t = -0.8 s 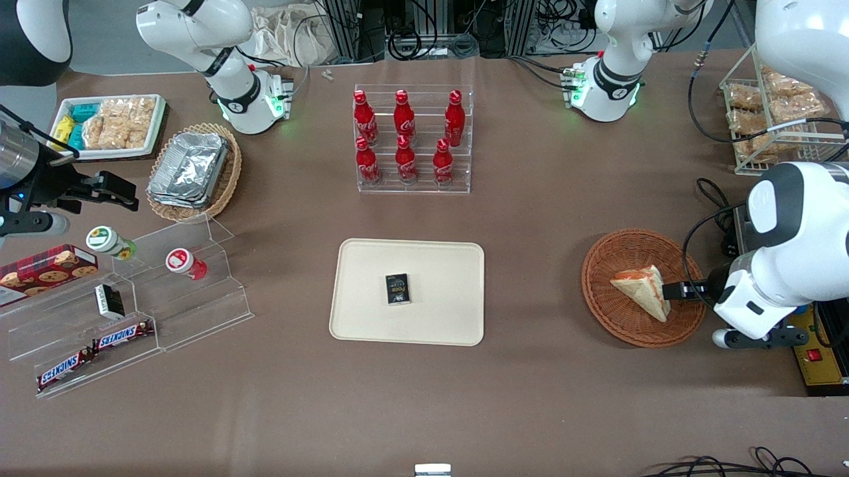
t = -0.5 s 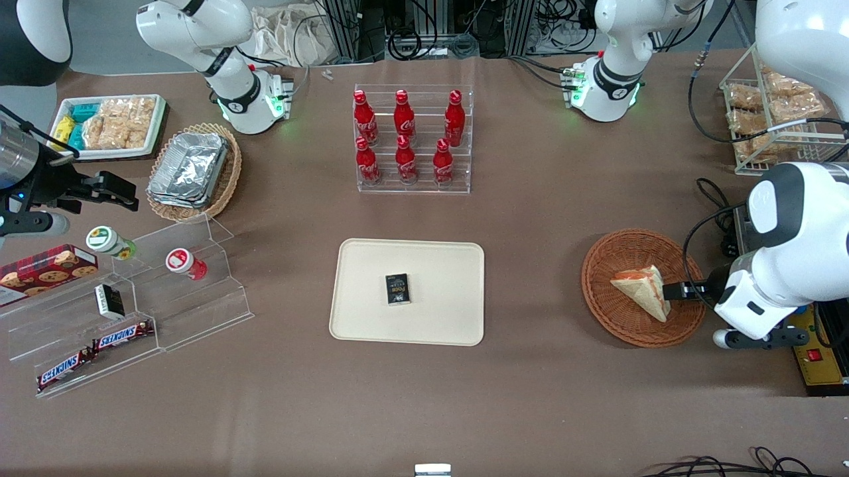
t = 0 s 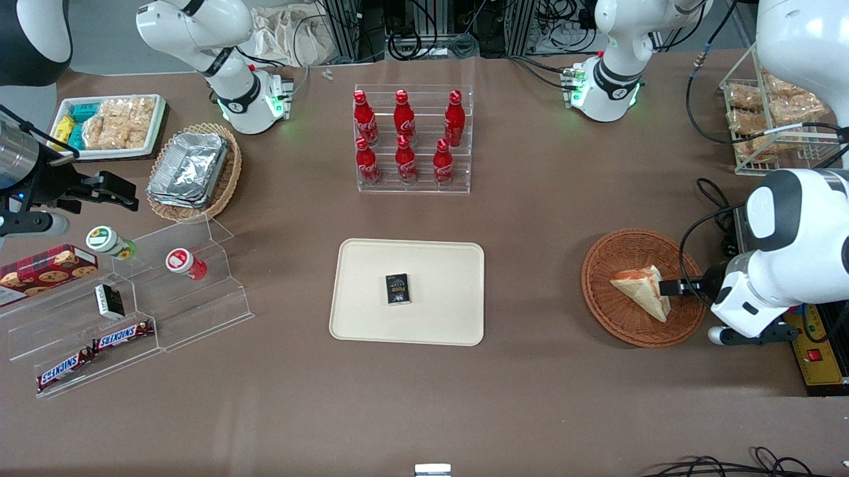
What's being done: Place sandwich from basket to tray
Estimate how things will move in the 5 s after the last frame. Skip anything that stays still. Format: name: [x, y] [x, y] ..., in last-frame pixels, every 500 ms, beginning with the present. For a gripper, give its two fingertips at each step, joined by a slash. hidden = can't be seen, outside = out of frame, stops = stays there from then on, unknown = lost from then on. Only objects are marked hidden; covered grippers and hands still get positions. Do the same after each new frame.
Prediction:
triangular sandwich: [643, 290] [643, 290] [643, 290] [643, 290] [643, 290] [661, 280] [677, 264] [634, 251] [570, 261] [507, 278] [475, 283]
gripper: [663, 296]/[705, 293] [654, 295]/[689, 285] [648, 305]/[673, 284] [640, 299]/[664, 279] [643, 295]/[655, 284] [666, 289]/[670, 284] [678, 263]/[683, 259] [643, 242]/[650, 240] [550, 240]/[557, 241] [496, 267]/[502, 268] [472, 271]/[477, 272]

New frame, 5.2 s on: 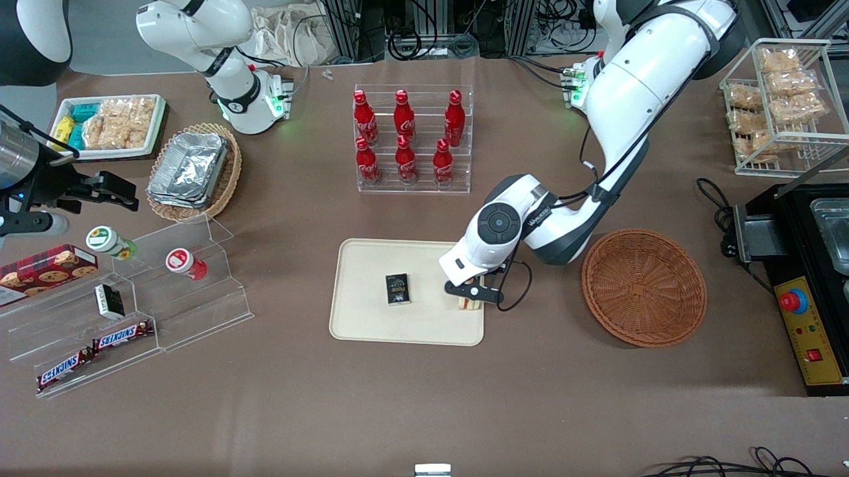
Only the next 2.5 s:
gripper: [469, 272]/[474, 273] [462, 276]/[481, 278] [488, 271]/[527, 272] [543, 257]/[588, 262] [628, 228]/[681, 232] [665, 225]/[719, 224]

